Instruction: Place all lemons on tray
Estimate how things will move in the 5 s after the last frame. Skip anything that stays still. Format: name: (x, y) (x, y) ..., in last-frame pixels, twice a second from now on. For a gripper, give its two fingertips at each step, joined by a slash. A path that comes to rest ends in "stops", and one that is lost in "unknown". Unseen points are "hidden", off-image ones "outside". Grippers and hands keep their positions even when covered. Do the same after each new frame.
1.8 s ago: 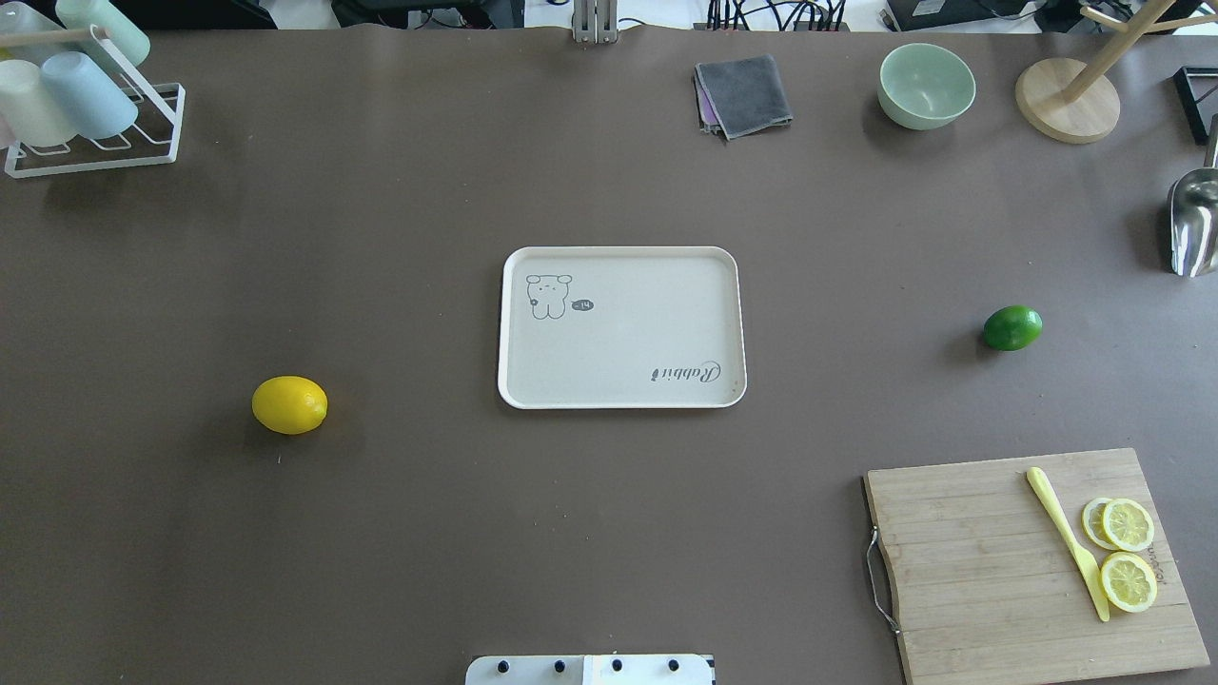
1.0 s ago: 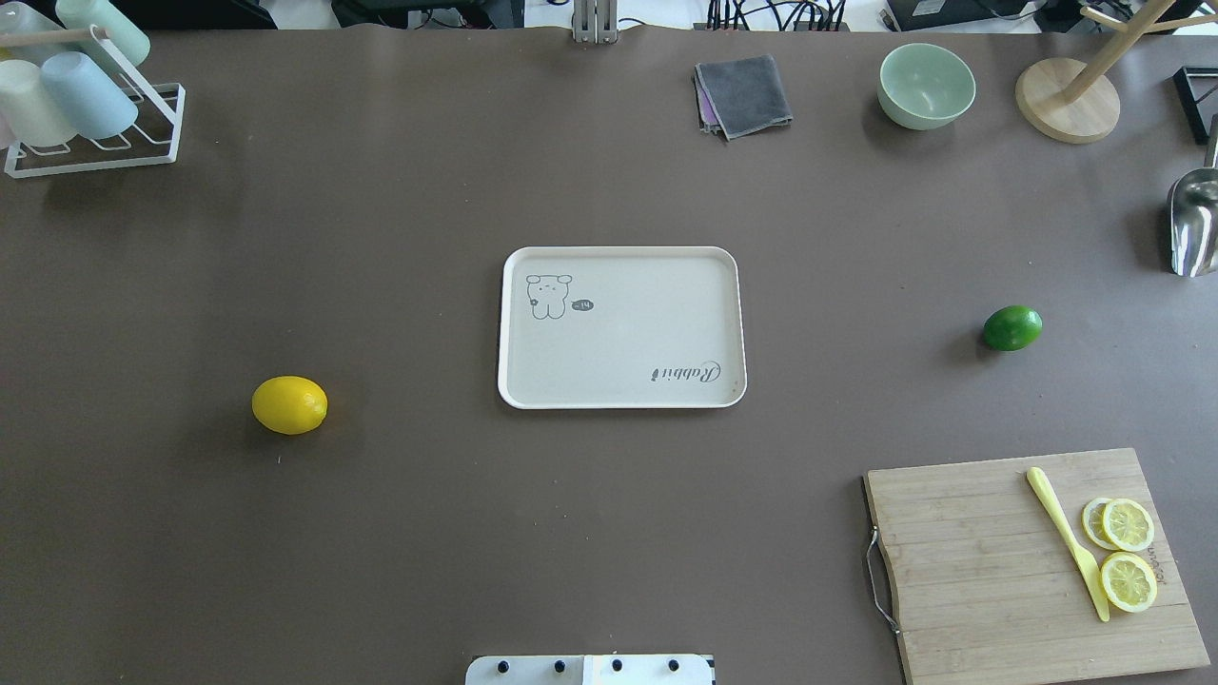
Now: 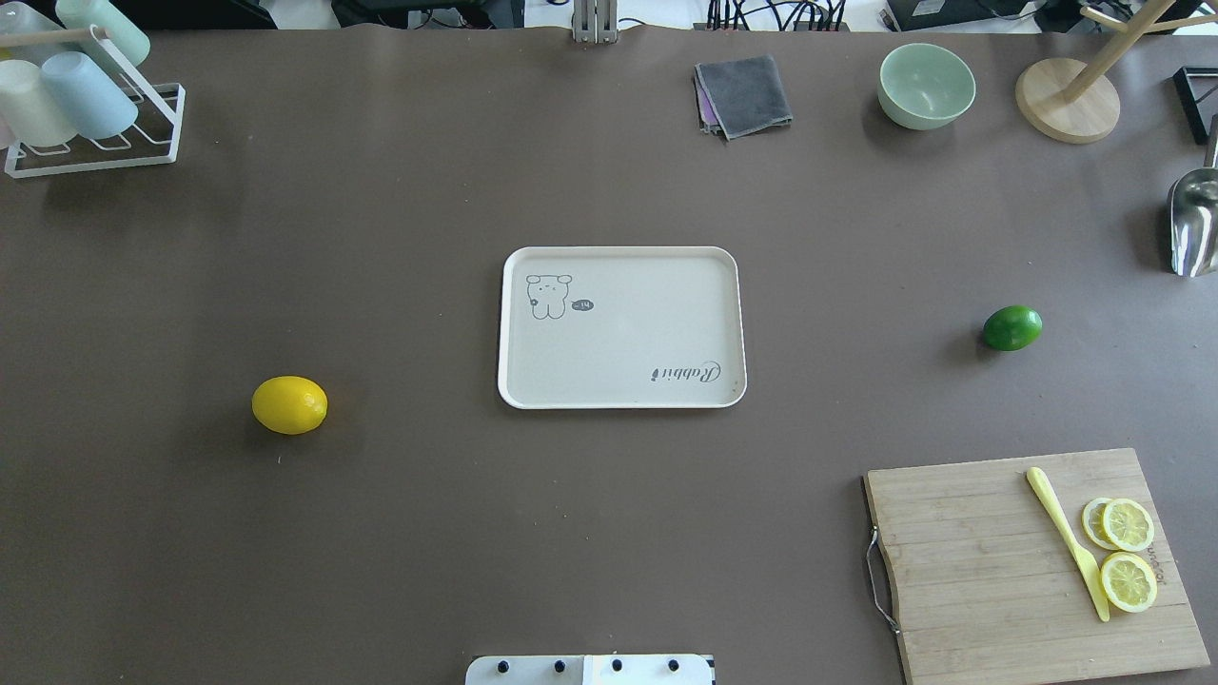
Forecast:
green lime: (1013, 327) (1013, 327) (1013, 327) (1013, 327) (1013, 327) (1013, 327) (1011, 327) (1009, 327) (1007, 327) (989, 313) (960, 299)
robot's left gripper: outside outside outside outside outside outside outside outside outside outside (41, 267)/(110, 228)
robot's right gripper: outside outside outside (1092, 296)/(1173, 306) (1045, 306)/(1124, 313) (1014, 310)/(1087, 325) (1006, 307)/(1076, 335) (983, 316)/(1048, 349) (970, 324)/(1022, 351) (956, 315)/(998, 337) (919, 293)/(963, 317)

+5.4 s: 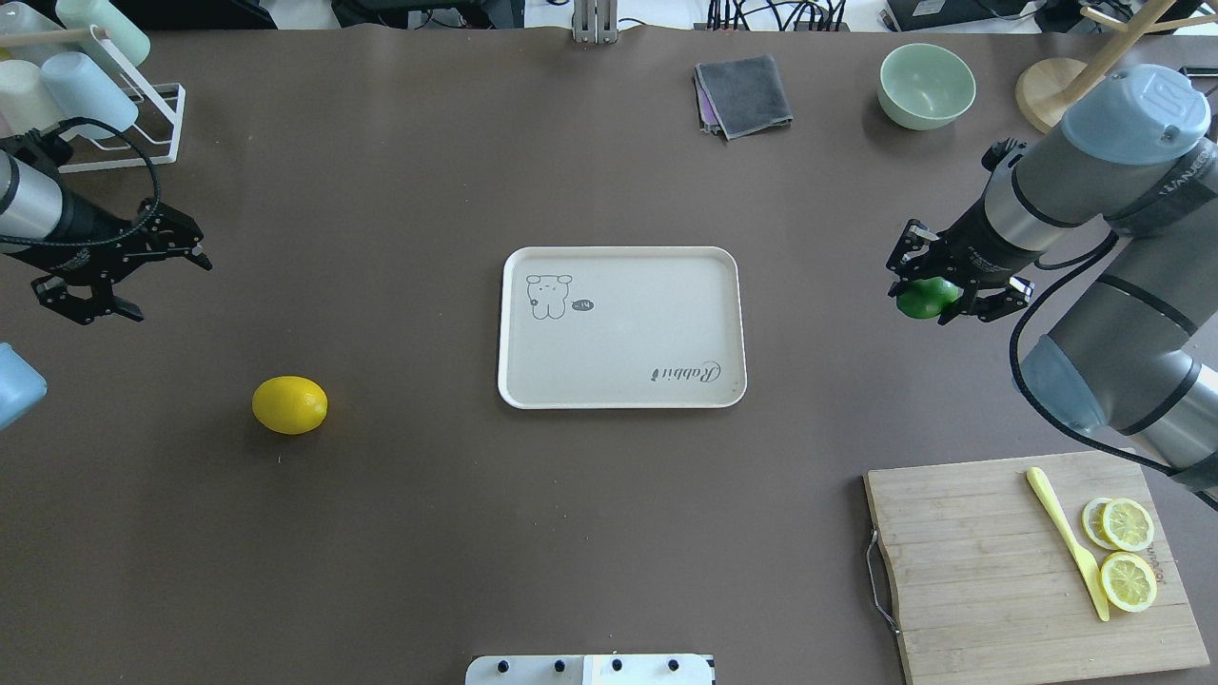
yellow lemon: (289, 405) (289, 405) (289, 405) (292, 404) (311, 396) (329, 388) (350, 380) (431, 357) (497, 339) (528, 341) (541, 352)
green lime: (929, 297) (910, 300) (885, 302) (866, 297) (852, 295) (837, 293) (822, 292) (771, 306) (730, 321) (713, 330) (707, 335)
robot's left gripper: (140, 311)/(204, 265) (199, 375)/(253, 315) (240, 434)/(286, 370) (266, 437)/(310, 373) (266, 432)/(308, 370) (281, 421)/(312, 374) (332, 400)/(363, 353) (418, 373)/(448, 324) (479, 361)/(507, 312) (509, 361)/(536, 313) (521, 374)/(547, 328)
robot's right gripper: (890, 295)/(934, 319) (875, 298)/(918, 324) (845, 301)/(888, 327) (831, 294)/(874, 320) (824, 292)/(867, 318) (818, 294)/(861, 320) (785, 288)/(828, 316) (737, 302)/(779, 330) (696, 320)/(737, 345) (685, 325)/(725, 349) (675, 329)/(715, 354)

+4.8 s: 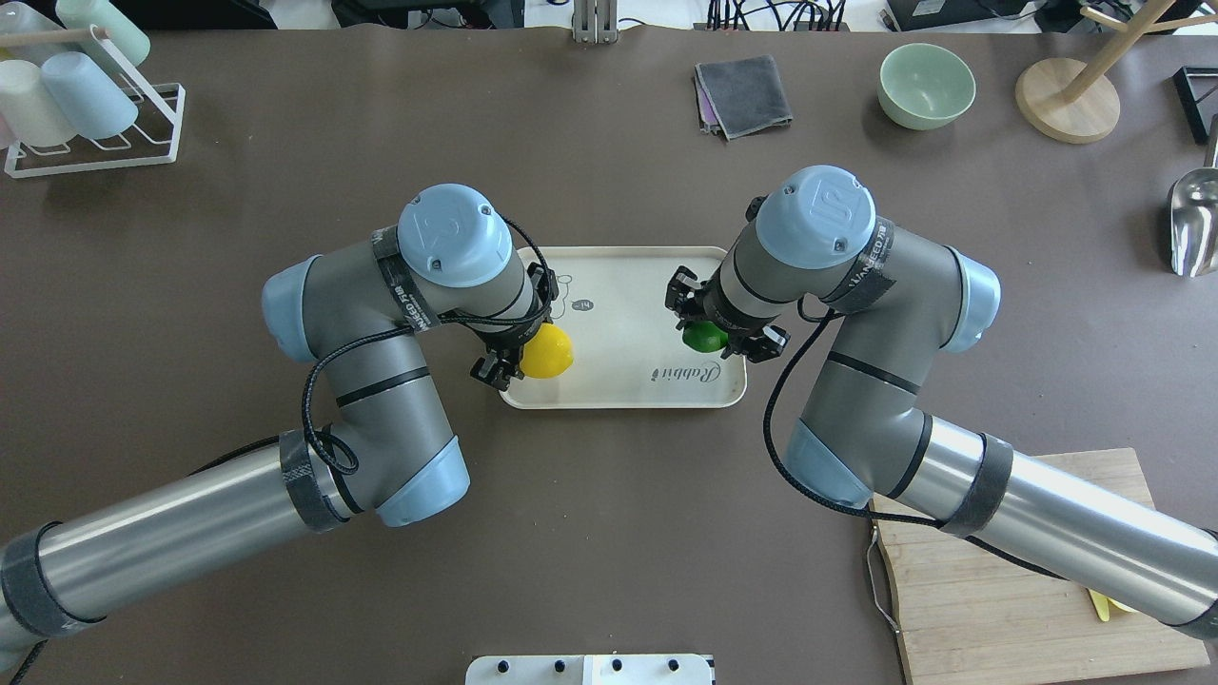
robot's left gripper: (519, 371)/(545, 325) (525, 374)/(551, 328) (524, 372)/(551, 326) (511, 361)/(544, 300) (449, 316)/(490, 253) (299, 288)/(372, 244) (139, 240)/(230, 224) outside outside outside outside
robot's right gripper: (679, 328)/(719, 353) (671, 330)/(711, 355) (667, 331)/(718, 363) (668, 317)/(729, 356) (718, 285)/(780, 325) (863, 268)/(938, 285) (1055, 275)/(1133, 260) outside outside outside outside

